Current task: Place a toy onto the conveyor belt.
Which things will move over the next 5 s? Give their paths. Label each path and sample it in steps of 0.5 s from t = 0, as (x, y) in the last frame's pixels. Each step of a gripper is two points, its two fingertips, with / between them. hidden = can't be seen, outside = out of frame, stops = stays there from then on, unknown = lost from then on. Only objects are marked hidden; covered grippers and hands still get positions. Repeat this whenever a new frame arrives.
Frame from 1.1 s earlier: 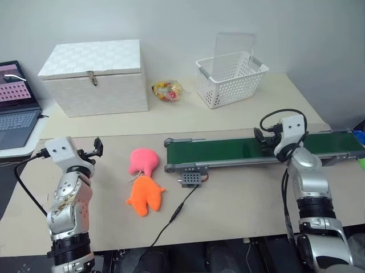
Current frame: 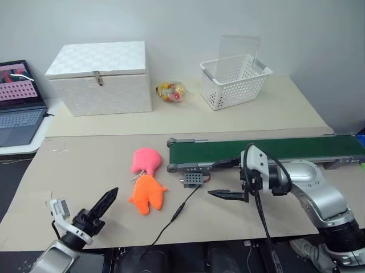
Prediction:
orange plush toy: (148, 193) (150, 193) (154, 192) (157, 191) (160, 169) (165, 139) (166, 143) (176, 142) (185, 142) (202, 142) (228, 140)
left gripper: (117, 188)/(116, 194) (135, 189)/(133, 195) (146, 190)/(144, 195) (151, 190)/(149, 196) (154, 170)/(152, 176) (159, 141)/(156, 145) (165, 143)/(160, 144) (174, 140)/(168, 143) (174, 139)/(167, 146) (165, 147)/(163, 155) (156, 155)/(165, 169)
right gripper: (208, 192)/(210, 166) (208, 191)/(212, 165) (208, 189)/(213, 164) (208, 186)/(214, 162) (207, 184)/(214, 161) (212, 186)/(219, 164) (220, 195)/(227, 173) (218, 195)/(227, 173) (217, 192)/(225, 170) stops

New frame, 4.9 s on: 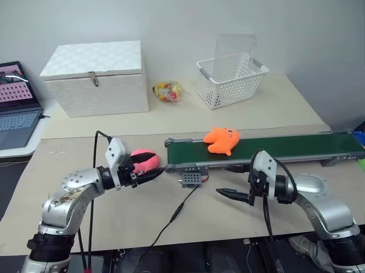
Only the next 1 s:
orange plush toy: (222, 140) (252, 138) (281, 137)

